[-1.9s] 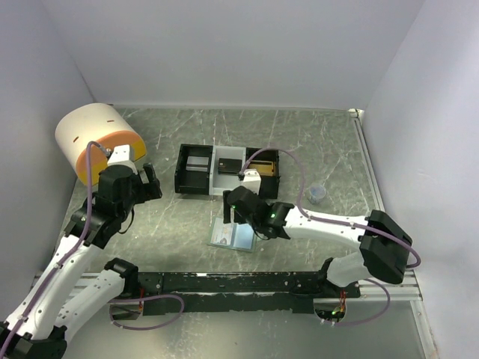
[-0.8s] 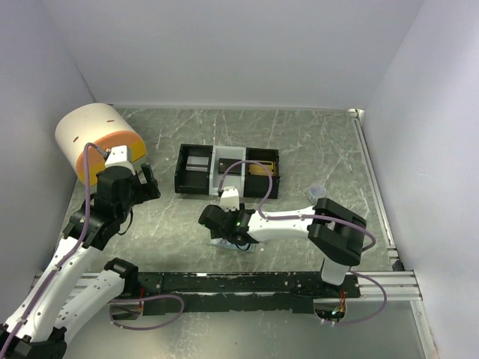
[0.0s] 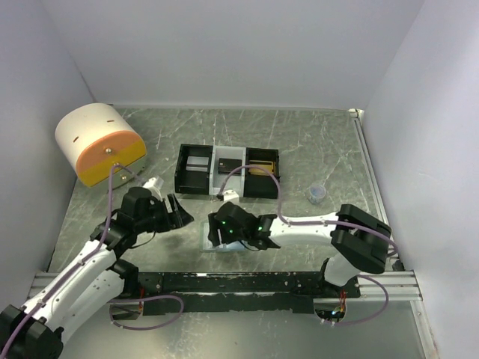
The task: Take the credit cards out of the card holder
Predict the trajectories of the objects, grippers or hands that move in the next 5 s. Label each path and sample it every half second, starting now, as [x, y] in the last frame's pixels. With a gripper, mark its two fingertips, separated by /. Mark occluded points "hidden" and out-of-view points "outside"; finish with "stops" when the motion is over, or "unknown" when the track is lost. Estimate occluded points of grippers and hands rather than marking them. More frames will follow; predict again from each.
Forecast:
silver credit card: [213, 236] [215, 236] [215, 236] [216, 236] [216, 236] [218, 236] [221, 238] [222, 238] [222, 237] [226, 236] [228, 236]
robot's left gripper: [178, 222]/[193, 218] [202, 237]/[211, 237] [206, 243]/[209, 243] [207, 244]/[208, 244] [207, 244]/[208, 244] [205, 244]/[206, 243] [210, 234]/[216, 234] [214, 238]/[217, 238] stops
robot's right gripper: [209, 236]/[224, 232] [220, 234]/[226, 234] [221, 234]/[226, 235] [223, 235]/[225, 236] [225, 236]/[225, 236] [227, 235]/[227, 236] [230, 236]/[231, 236] [227, 236]/[228, 236] [229, 235]/[230, 235] [232, 233]/[233, 234] [235, 233]/[235, 233]

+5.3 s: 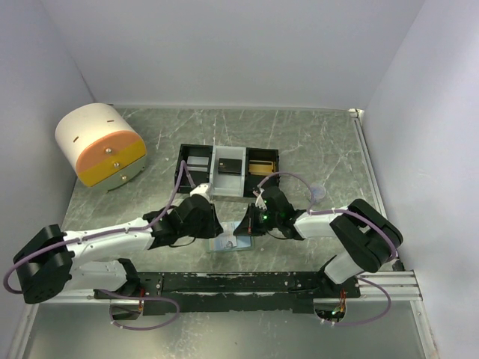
robot's left gripper: [218, 230]/[222, 230] [218, 240]/[218, 240] [214, 241]/[214, 241] [214, 241]/[214, 241] [217, 237]/[222, 237] [221, 239]/[223, 239] [221, 240]/[221, 240] stops

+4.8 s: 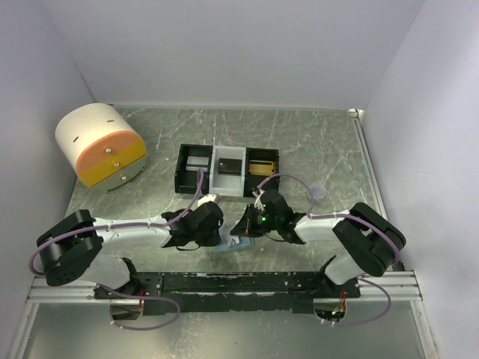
silver credit card: [232, 234] [235, 232] [239, 228] [236, 230] [231, 228] [215, 202] hidden hidden hidden hidden hidden
robot's left gripper: [220, 241]/[220, 241] [216, 240]/[217, 240] [206, 233]/[220, 234] [189, 212]/[213, 213] [150, 182]/[177, 180] [123, 186]/[151, 179] [112, 188]/[140, 178] [102, 188]/[129, 176] stops
robot's right gripper: [231, 232]/[232, 233] [234, 230]/[234, 230] [236, 221]/[237, 221] [233, 223]/[233, 223] [228, 221]/[229, 221] [218, 202]/[218, 202] [196, 174]/[197, 174] [193, 171]/[194, 170] [197, 169]/[198, 168] [203, 167]/[203, 166] [202, 160]/[202, 159]

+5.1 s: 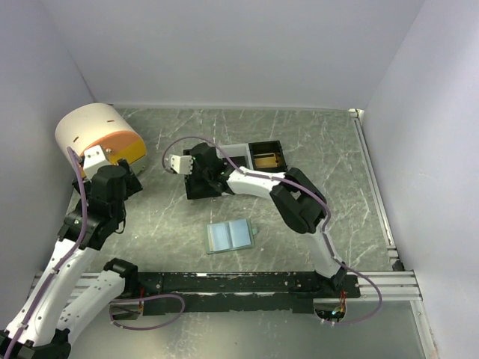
robot's left gripper: [101, 189]/[129, 176] [99, 189]/[127, 176] [100, 189]/[128, 176] [100, 189]/[128, 176] [100, 189]/[128, 176] [99, 189]/[127, 176] [104, 188]/[132, 177] [119, 186]/[147, 179] stops
robot's right gripper: [202, 161]/[202, 160] [200, 164]/[200, 160] [204, 168]/[205, 161] [201, 171]/[204, 158] [198, 170]/[203, 156] [204, 145]/[228, 130] [226, 165]/[249, 159] [221, 227]/[240, 223] [215, 230]/[229, 226] [212, 234]/[226, 230] [210, 234]/[224, 230]

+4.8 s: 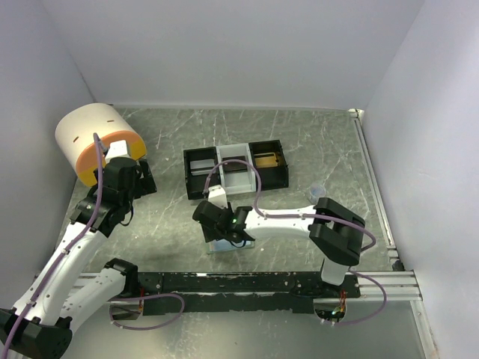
robot's left gripper: [120, 186]/[148, 179] [121, 186]/[149, 179] [121, 186]/[149, 179] [172, 203]/[191, 200] [211, 239]/[224, 240] [223, 243]/[235, 243] [228, 240]/[241, 240] [240, 235]/[254, 237] [214, 224]/[231, 224] [176, 231]/[195, 225] [175, 233]/[194, 227]
robot's right gripper: [208, 233]/[223, 228] [212, 233]/[220, 230] [217, 231]/[220, 230] [222, 228]/[224, 228] [222, 229]/[224, 229] [223, 229]/[225, 229] [225, 222]/[234, 224] [244, 213]/[256, 215] [230, 219]/[242, 218] [215, 238]/[228, 229] [219, 243]/[232, 231]

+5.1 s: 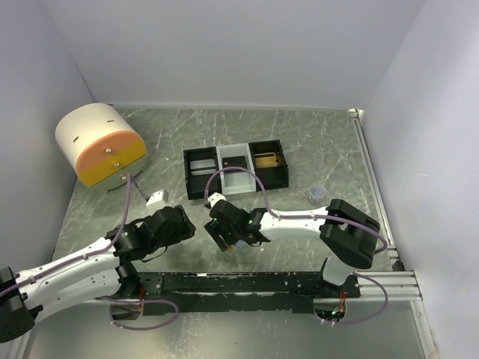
robot's left gripper: [175, 233]/[194, 227] [178, 234]/[197, 228] [185, 235]/[203, 230] [195, 235]/[211, 232] [199, 238]/[215, 235] [198, 238]/[213, 235] [199, 240]/[213, 237] [207, 246]/[214, 245] [208, 246]/[213, 245] [208, 243]/[210, 243] [206, 242]/[206, 242]
robot's right gripper: [218, 243]/[232, 231] [215, 240]/[228, 231] [216, 238]/[225, 232] [220, 234]/[226, 232] [231, 223]/[240, 221] [220, 229]/[228, 227] [220, 237]/[227, 234] [222, 235]/[228, 234] [223, 237]/[227, 237] stops

